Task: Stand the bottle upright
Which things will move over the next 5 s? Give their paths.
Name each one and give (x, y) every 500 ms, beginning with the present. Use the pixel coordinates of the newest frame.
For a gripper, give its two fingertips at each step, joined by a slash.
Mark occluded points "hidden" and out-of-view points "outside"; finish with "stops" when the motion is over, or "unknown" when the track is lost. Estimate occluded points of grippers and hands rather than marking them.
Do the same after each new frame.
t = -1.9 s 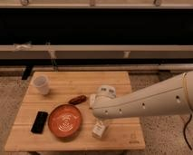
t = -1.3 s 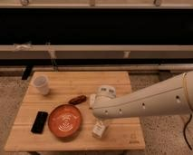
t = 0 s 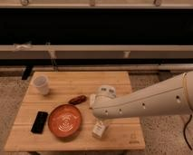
white plastic bottle: (102, 123) (102, 123) (102, 123) (102, 123) (102, 123) (102, 123) (102, 123) (102, 122) (103, 119) (104, 113) (104, 106)
robot's right gripper: (105, 124)/(92, 105) (108, 121)/(94, 103) (117, 110)/(102, 96) (121, 107)/(106, 95) (121, 107)/(105, 97) (118, 109)/(101, 100) (117, 111)/(100, 104) (115, 112)/(103, 107) (111, 108)/(109, 107) (111, 101)/(110, 100) (111, 92)/(110, 91)

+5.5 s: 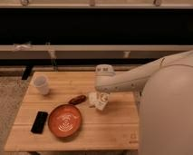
white plastic bottle: (103, 98) (104, 94) (104, 89) hidden hidden hidden hidden hidden hidden hidden hidden
robot's right gripper: (113, 83)/(112, 83) (113, 79)/(112, 78) (114, 77)/(113, 76) (115, 75)/(114, 74) (115, 75)/(114, 74) (115, 75)/(113, 74) (120, 80)/(108, 73) (121, 85)/(105, 75) stops

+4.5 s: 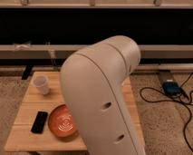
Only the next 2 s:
robot's right gripper: (121, 84)/(104, 74) (121, 84)/(104, 74) (121, 84)/(104, 74) (121, 84)/(104, 74) (118, 84)/(99, 76)

